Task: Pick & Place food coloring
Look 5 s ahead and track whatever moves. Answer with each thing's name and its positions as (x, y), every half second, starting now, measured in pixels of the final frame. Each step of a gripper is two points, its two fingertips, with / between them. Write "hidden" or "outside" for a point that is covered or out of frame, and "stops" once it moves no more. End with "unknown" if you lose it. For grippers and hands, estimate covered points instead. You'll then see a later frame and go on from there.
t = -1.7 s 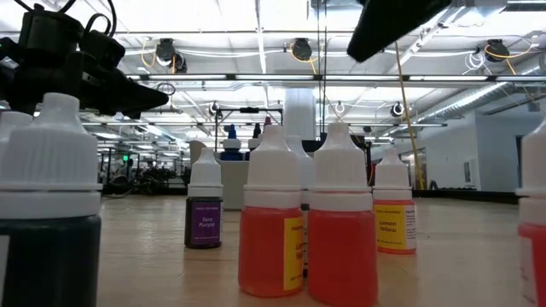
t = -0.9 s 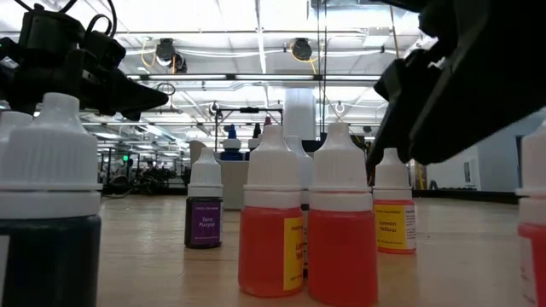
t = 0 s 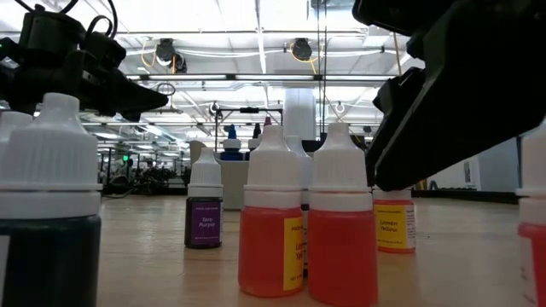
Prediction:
yellow-labeled food coloring bottle: (394, 203) (383, 121) (356, 81) (304, 105) (305, 134) hidden hidden hidden hidden hidden hidden
robot's right gripper: (366, 171)/(353, 177) (379, 171)/(373, 174) (324, 24)/(324, 27) (299, 99)/(301, 100) (299, 125)/(301, 126) (287, 146)/(289, 146) (287, 167)/(289, 167) (285, 170)/(288, 170) (285, 171)/(291, 171) (289, 104)/(294, 107) outside

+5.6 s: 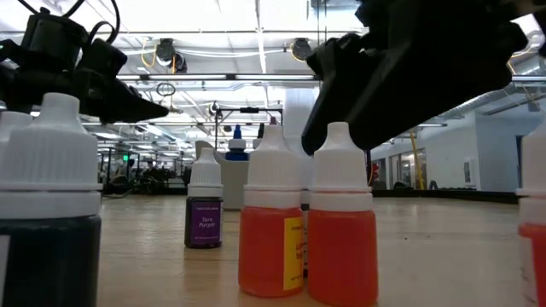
dark food coloring bottle: hidden hidden hidden (353, 160) (312, 78) hidden hidden hidden hidden hidden hidden
robot's right gripper: (327, 132)/(298, 136) (315, 177)/(289, 172) (328, 190)/(310, 187) (337, 105)/(328, 107) (308, 103)/(308, 102) (300, 138)/(300, 138) (296, 139)/(297, 139) (289, 157)/(290, 156) (288, 164)/(288, 163) (293, 170)/(293, 169) (291, 169)/(292, 168)

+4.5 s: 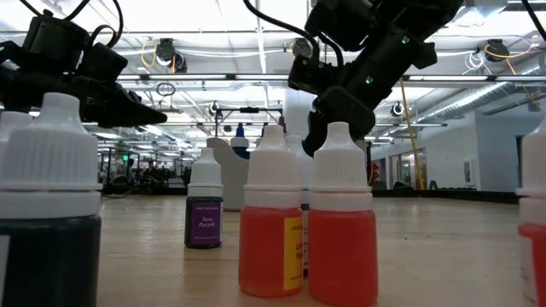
red food coloring bottle: (544, 217) (544, 217) (544, 217) (544, 217) (544, 217) (544, 217) (544, 217) (544, 217) (544, 215) (456, 83) (362, 43)
robot's right gripper: (293, 170)/(293, 169) (291, 169)/(292, 168) (293, 125)/(293, 126) outside outside outside outside outside/(456, 131) outside/(501, 119) outside (343, 4)/(342, 6)

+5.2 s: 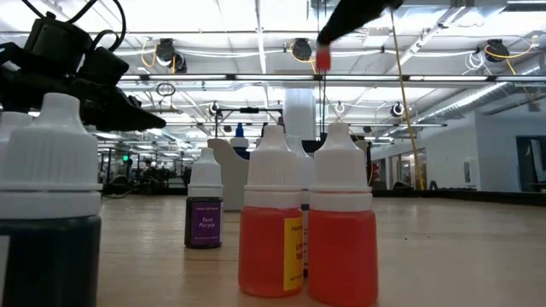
red food coloring bottle: (323, 52) (314, 140) (320, 152) hidden hidden hidden hidden hidden hidden hidden hidden
robot's left gripper: (168, 124)/(167, 124) (168, 124)/(167, 124) (168, 124)/(167, 124) (168, 123)/(167, 123) (168, 123)/(167, 123) (168, 123)/(167, 123) (168, 123)/(167, 123) (168, 123)/(167, 123) (168, 123)/(167, 123) (172, 109)/(171, 109) (174, 115)/(174, 115)
robot's right gripper: (319, 42)/(320, 42) (309, 130)/(311, 130) (315, 142)/(317, 141) (316, 158)/(318, 157) (317, 158)/(318, 158) (317, 159)/(319, 158) (316, 159)/(319, 158) (316, 160)/(321, 159) (317, 99)/(318, 100) (353, 68)/(353, 68) (368, 85)/(368, 85)

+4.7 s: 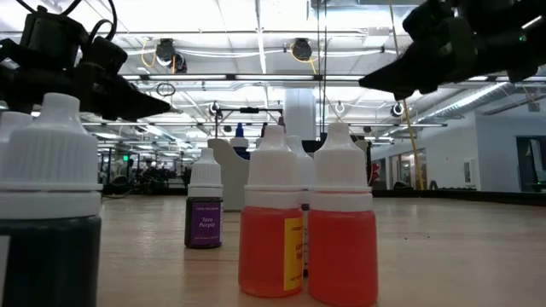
robot's left gripper: (173, 107)/(172, 107) (172, 123)/(172, 123) (198, 108)/(197, 108) (251, 84)/(251, 84) (243, 130)/(239, 130) (246, 128)/(231, 119) (239, 159)/(202, 150) (233, 179)/(199, 176) (231, 198)/(201, 202) (225, 200)/(190, 203) (218, 201)/(200, 202)
robot's right gripper: (359, 78)/(359, 78) (376, 104)/(376, 104) (379, 110)/(379, 110) (380, 114)/(380, 114) (381, 118)/(381, 118) (382, 123)/(382, 123) stops

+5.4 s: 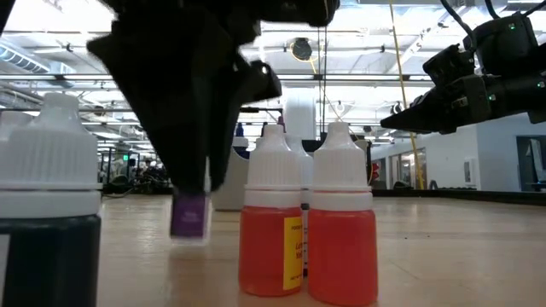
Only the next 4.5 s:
purple food coloring bottle: (191, 190) (322, 62) (341, 107) hidden hidden hidden hidden hidden hidden hidden
robot's left gripper: (207, 190)/(191, 190) (325, 66)/(325, 60) (344, 107)/(346, 105) (341, 139)/(343, 138) (338, 181)/(339, 182) (342, 184)/(345, 185) (322, 96)/(321, 95) (271, 79)/(271, 78) (209, 120)/(209, 120) (209, 119)/(209, 119)
robot's right gripper: (383, 126)/(383, 126) (383, 126)/(383, 126) (383, 129)/(383, 129) (383, 127)/(383, 127) (383, 129)/(383, 129) (382, 131)/(382, 131) (383, 133)/(383, 133) (389, 145)/(389, 145) (387, 140)/(387, 140) (386, 139)/(386, 139)

